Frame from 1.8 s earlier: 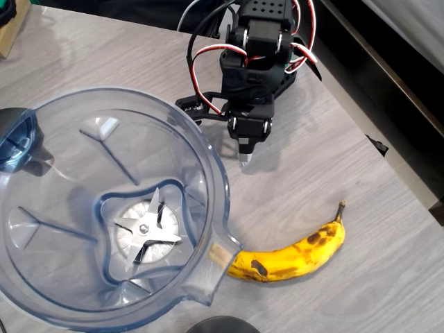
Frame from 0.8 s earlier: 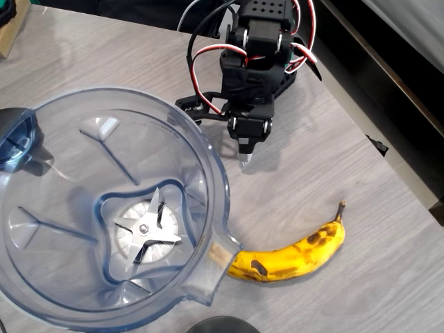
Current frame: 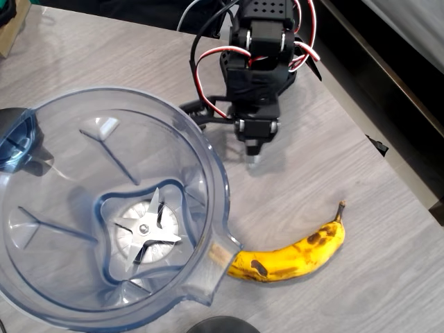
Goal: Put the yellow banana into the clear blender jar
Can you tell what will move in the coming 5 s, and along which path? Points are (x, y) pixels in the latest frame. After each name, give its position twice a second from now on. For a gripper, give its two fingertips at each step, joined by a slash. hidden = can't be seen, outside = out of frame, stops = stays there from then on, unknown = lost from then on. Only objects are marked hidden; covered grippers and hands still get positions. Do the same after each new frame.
yellow banana: (284, 259) (284, 259) (284, 259) (284, 259) (284, 259) (284, 259) (284, 257) (301, 265) (369, 265) (304, 188) (177, 154)
gripper: (249, 171)/(249, 171) (310, 167)/(310, 167) (334, 249)/(324, 229) (310, 249)/(297, 208) (301, 251)/(291, 212) (308, 256)/(296, 218) (309, 256)/(299, 227) (316, 261)/(310, 245) (426, 259)/(408, 245) outside (149, 205)/(162, 209)

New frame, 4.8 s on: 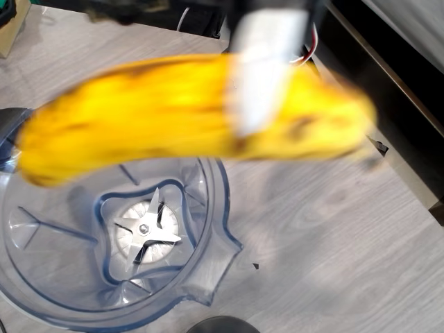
yellow banana: (198, 114) (147, 214) (110, 237) stops
gripper: (256, 139)/(255, 159) (123, 243)/(143, 236) (162, 212)/(206, 188) (285, 139)/(285, 138) (237, 174)/(237, 174) (233, 168)/(233, 168) stops

